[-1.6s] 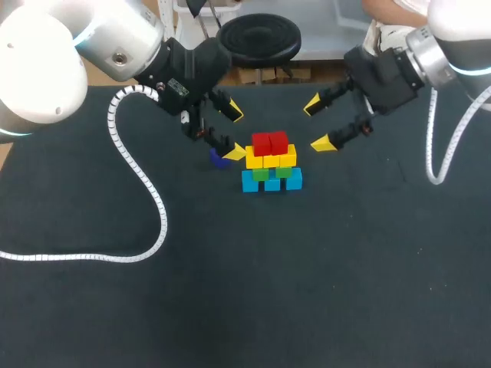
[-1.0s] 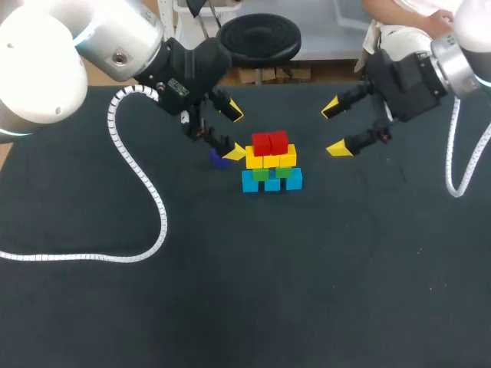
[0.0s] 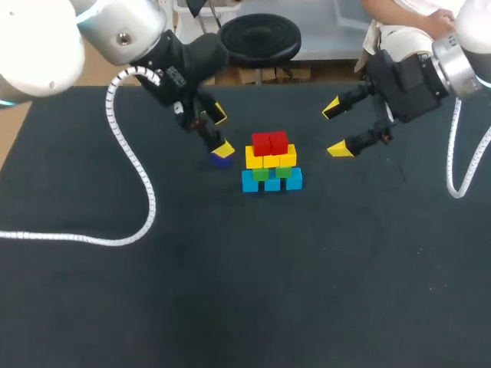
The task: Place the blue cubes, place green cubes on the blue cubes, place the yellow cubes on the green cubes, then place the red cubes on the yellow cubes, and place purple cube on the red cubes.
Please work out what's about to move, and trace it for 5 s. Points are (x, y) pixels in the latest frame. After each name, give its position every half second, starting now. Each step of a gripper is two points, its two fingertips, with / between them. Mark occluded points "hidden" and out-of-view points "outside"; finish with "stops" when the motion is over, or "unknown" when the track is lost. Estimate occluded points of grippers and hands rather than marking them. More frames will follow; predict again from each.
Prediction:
robot's left gripper: (220, 121)/(227, 152) (194, 148)/(209, 174) (191, 152)/(212, 176) (196, 153)/(216, 177) (203, 148)/(222, 172) (205, 146)/(222, 172) (204, 145)/(221, 171) (208, 139)/(223, 166) (201, 143)/(221, 168) (201, 144)/(219, 166) (200, 143)/(217, 164)

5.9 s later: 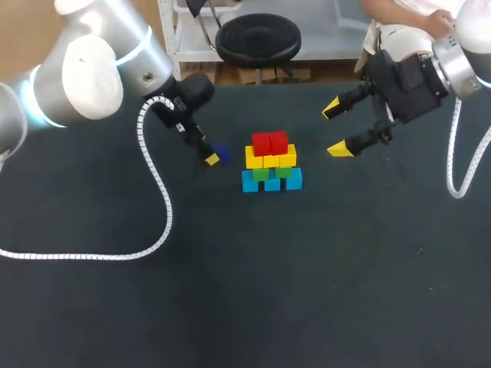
robot's left gripper: (200, 140)/(213, 161) (208, 133)/(213, 158) (210, 133)/(215, 156) (209, 134)/(216, 155) (211, 134)/(218, 155) (212, 144)/(215, 153) (207, 150)/(207, 151) (209, 133)/(209, 151) (220, 122)/(215, 149) (228, 128)/(220, 153) (228, 135)/(221, 159)

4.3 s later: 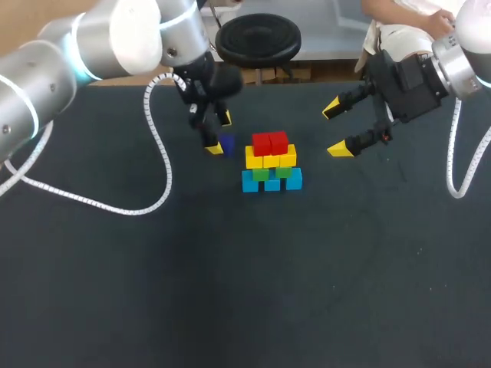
purple cube: (224, 146) (224, 146) (223, 145) (219, 144) (215, 142) (220, 134) (232, 120) (235, 117) (237, 117) (258, 119) (275, 130)
robot's left gripper: (226, 125)/(219, 151) (227, 133)/(220, 158) (228, 137)/(222, 158) (221, 145)/(220, 153) (211, 144)/(213, 151) (219, 127)/(221, 135) (228, 113)/(230, 123) (233, 109)/(234, 120) (232, 110)/(233, 121) (257, 110)/(259, 120) (267, 125)/(270, 133)

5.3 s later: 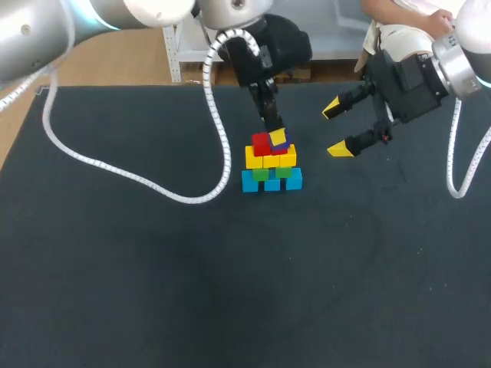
purple cube: (279, 140) (277, 150) (277, 144) (276, 139) (276, 140) (276, 142) (275, 139) (274, 137) (273, 136) stops
robot's left gripper: (274, 133)/(277, 141) (271, 143)/(276, 152) (271, 136)/(275, 145) (270, 131)/(274, 140) (270, 133)/(274, 143) (270, 134)/(274, 144) (270, 132)/(274, 142) (269, 129)/(273, 139) (268, 130)/(272, 139) stops

